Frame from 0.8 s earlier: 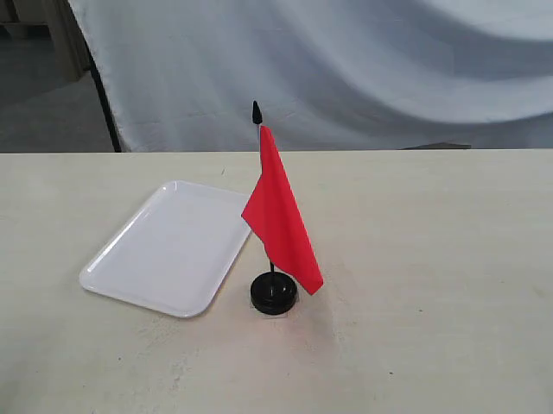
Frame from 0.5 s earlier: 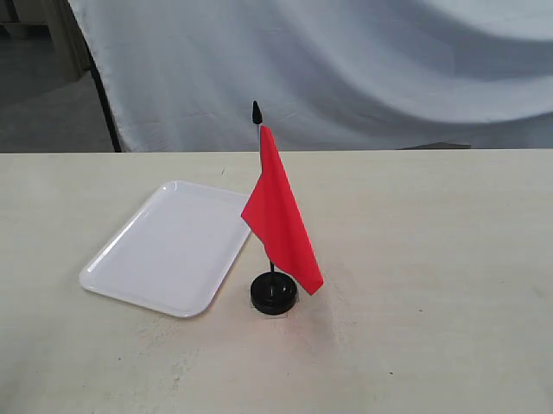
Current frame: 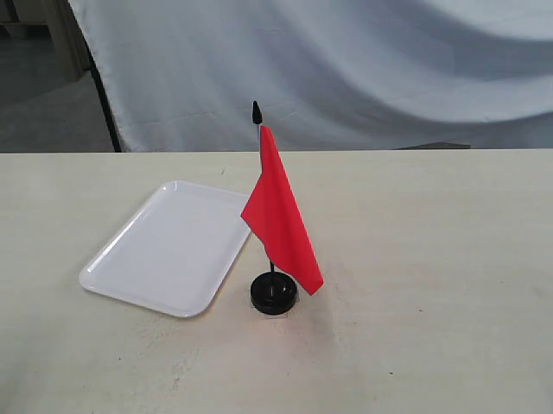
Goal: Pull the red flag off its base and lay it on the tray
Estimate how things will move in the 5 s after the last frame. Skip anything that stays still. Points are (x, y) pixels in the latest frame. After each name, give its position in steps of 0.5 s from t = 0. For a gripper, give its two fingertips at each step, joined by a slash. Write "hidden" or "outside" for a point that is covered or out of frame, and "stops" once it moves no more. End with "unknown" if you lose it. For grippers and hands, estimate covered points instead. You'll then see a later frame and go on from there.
red flag on black pole: (279, 214) (279, 214) (279, 214) (279, 214) (279, 214) (279, 214) (278, 213) (272, 205) (260, 192) (230, 168) (203, 157)
robot's right gripper: outside outside outside (407, 285)/(407, 285) (360, 296)/(416, 263) (269, 254)/(327, 205) (251, 239)/(306, 198) (241, 253)/(290, 214) (266, 234)/(269, 232) (257, 134)/(261, 134) (197, 187)/(201, 188)

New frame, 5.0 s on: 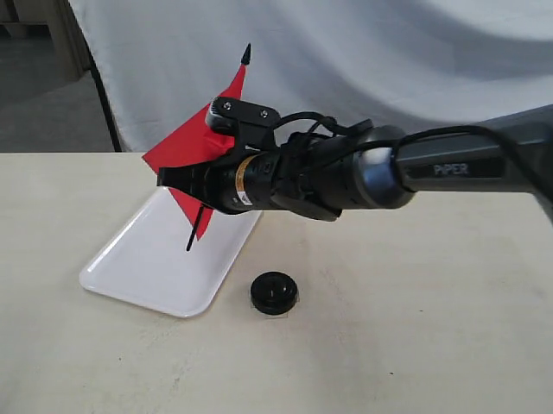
red flag on black pole: (203, 157) (210, 169) (204, 190) (198, 212) (192, 233) stops
robot's right gripper: (197, 187)/(201, 188) (217, 194)/(221, 194) (174, 222)/(178, 223) (171, 230)/(191, 238) (157, 208)/(213, 219) (282, 251)/(284, 250) (470, 227)/(471, 227) outside outside outside outside

